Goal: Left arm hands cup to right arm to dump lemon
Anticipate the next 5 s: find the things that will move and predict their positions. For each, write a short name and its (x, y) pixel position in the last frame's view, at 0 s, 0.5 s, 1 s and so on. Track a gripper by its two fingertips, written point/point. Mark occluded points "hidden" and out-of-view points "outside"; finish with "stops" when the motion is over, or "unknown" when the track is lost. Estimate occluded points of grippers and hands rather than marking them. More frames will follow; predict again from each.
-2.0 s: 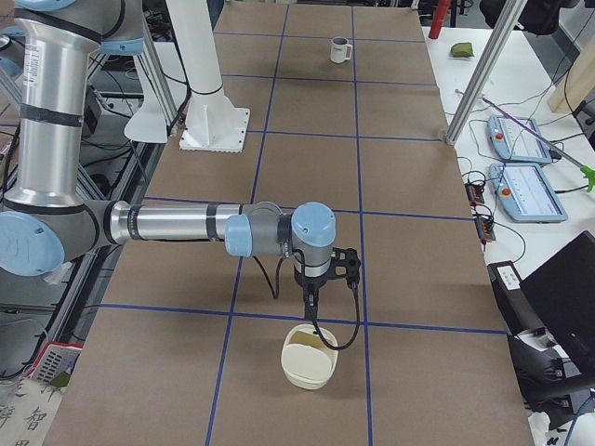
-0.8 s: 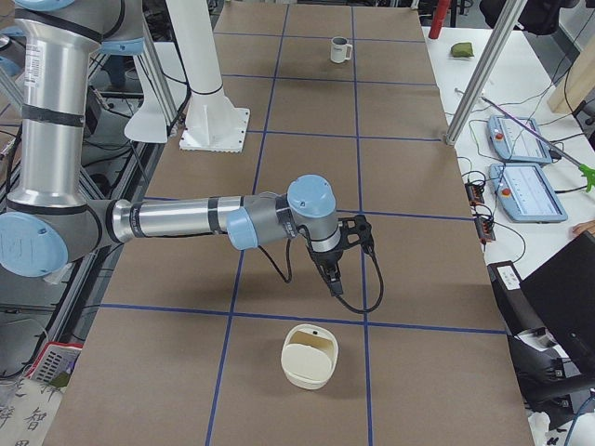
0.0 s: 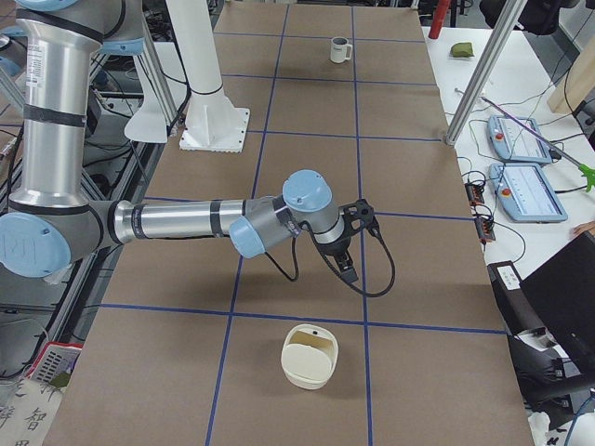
white mug: (340, 50) (340, 50) (340, 50) (340, 50) (339, 51) (341, 48) (349, 47) (363, 50) (376, 53) (386, 58) (382, 68)
robot's left gripper: outside/(346, 3) (343, 20)/(339, 27) (340, 28)/(338, 35) (339, 34)/(337, 39) (338, 40)/(337, 42) (339, 39)/(339, 40) (351, 31)/(351, 31) (368, 29)/(369, 29) (377, 38)/(378, 38) (376, 51)/(377, 51) (370, 63)/(371, 63)
robot's right gripper: (344, 236)/(359, 262) (340, 229)/(353, 253) (339, 229)/(353, 253) (339, 229)/(353, 253) (339, 230)/(353, 254) (341, 226)/(356, 249) (362, 195)/(381, 215) (380, 160)/(399, 176) (382, 120)/(400, 131) (373, 96)/(391, 103) (362, 88)/(379, 91)

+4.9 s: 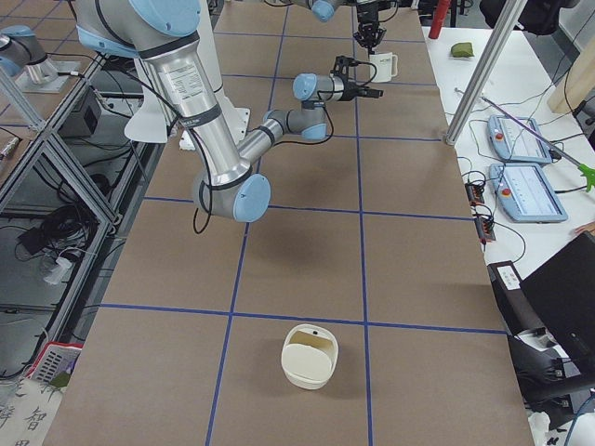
white mug: (382, 68) (378, 73) (374, 78) (370, 82) (368, 82) (367, 83) (366, 84) (365, 83) (364, 83) (362, 85) (368, 89)
robot's left gripper: (371, 61)/(371, 61) (366, 69)/(367, 69) (361, 73)/(362, 73) (359, 73)/(360, 73) (358, 74)/(359, 73) (356, 75)/(356, 75) (355, 75)/(355, 75) (354, 75)/(355, 75) (353, 74)/(354, 74) (350, 74)/(352, 74) (345, 65)/(360, 65)

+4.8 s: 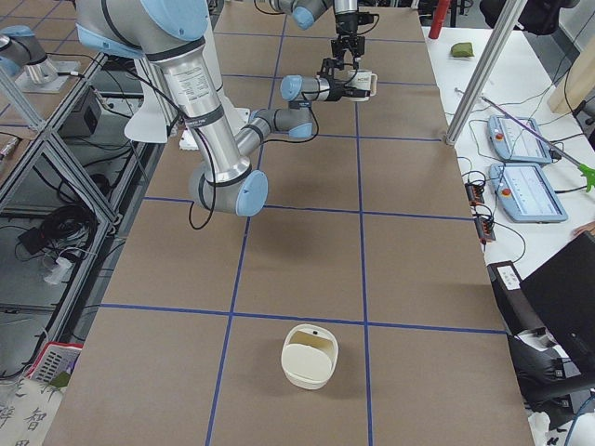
white mug: (362, 85) (377, 94) (393, 103) (396, 113) (385, 135) (368, 165) (346, 204) (322, 246) (307, 276) (309, 282) (310, 289)
robot's left gripper: (343, 71)/(356, 70) (353, 51)/(366, 51) (359, 37)/(365, 39) (365, 22)/(363, 30) (364, 10)/(359, 19) stops
robot's right gripper: (355, 91)/(369, 93) (363, 96)/(375, 102) (382, 105)/(393, 115) (385, 113)/(395, 127) (381, 124)/(389, 144) (363, 158)/(369, 182) (347, 192)/(348, 220) (320, 237)/(319, 268) (308, 253)/(304, 281) (315, 259)/(310, 282) (315, 269)/(309, 287)

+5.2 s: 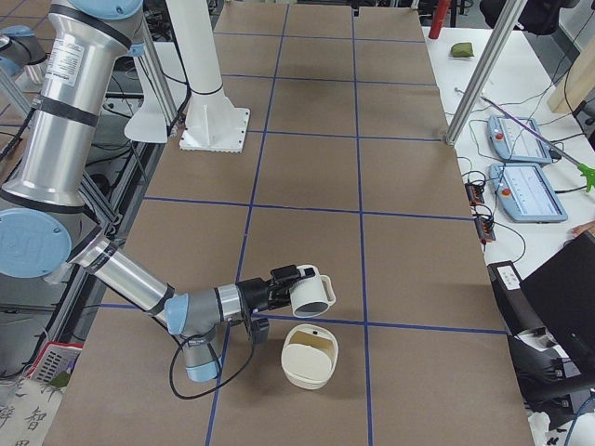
white mug: (311, 292) (311, 293) (310, 295) (308, 300) (307, 301) (306, 296) (306, 289) (314, 281) (330, 272) (345, 263) (378, 220)
robot's right gripper: (315, 274)/(309, 290) (314, 277)/(308, 286) (318, 281)/(312, 285) (315, 290)/(312, 286) (314, 295)/(311, 287) (313, 289)/(310, 285) (307, 271)/(303, 282) (313, 258)/(311, 282) (326, 256)/(327, 285) (345, 252)/(353, 279) (371, 219)/(387, 238)

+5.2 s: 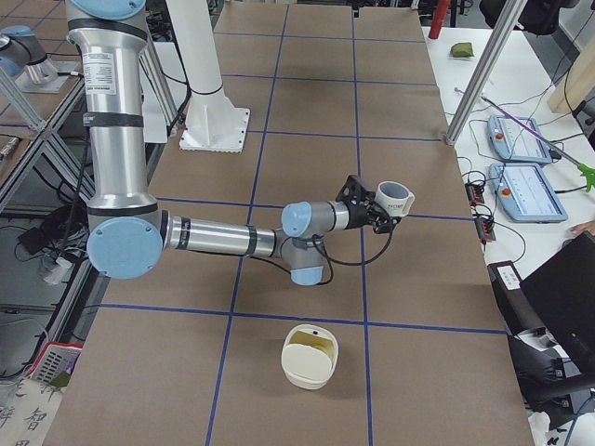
white mug: (393, 200) (398, 172) (403, 145) (395, 126) (383, 110) (375, 100) (372, 99) stops
robot's left gripper: (361, 8)/(356, 17) (365, 8)/(361, 17) (368, 22)/(369, 30) (364, 40)/(368, 45) (366, 59)/(374, 61) (366, 66)/(375, 68) (363, 71)/(373, 73) (361, 78)/(369, 79) (363, 82)/(366, 82) stops
robot's right gripper: (384, 201)/(401, 217) (399, 171)/(416, 185) (396, 140)/(408, 151) (386, 122)/(395, 130) (379, 107)/(386, 113) (373, 108)/(380, 112) (370, 105)/(377, 108) stops

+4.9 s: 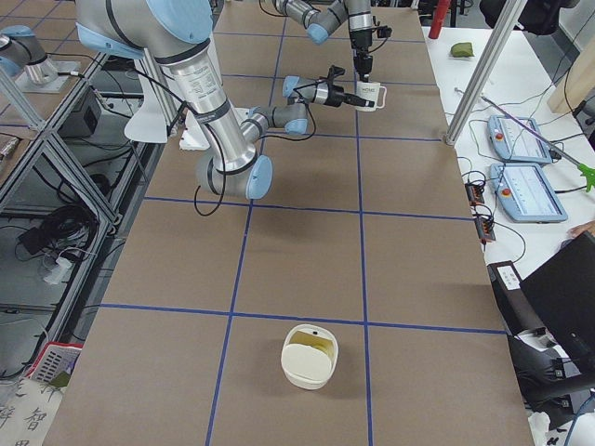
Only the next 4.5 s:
robot's left gripper: (364, 85)/(366, 85) (364, 85)/(366, 86) (364, 86)/(366, 86) (365, 86)/(365, 86) (365, 86)/(365, 86) (365, 86)/(365, 86) (365, 86)/(366, 86) (367, 84)/(367, 84) (370, 79)/(370, 79) (369, 72)/(369, 72)
robot's right gripper: (367, 102)/(374, 105) (367, 102)/(374, 105) (367, 101)/(374, 104) (364, 99)/(373, 103) (355, 98)/(363, 101) (340, 96)/(348, 101) (340, 83)/(348, 89) (363, 85)/(373, 92) (392, 102)/(403, 112) (403, 123)/(413, 137)

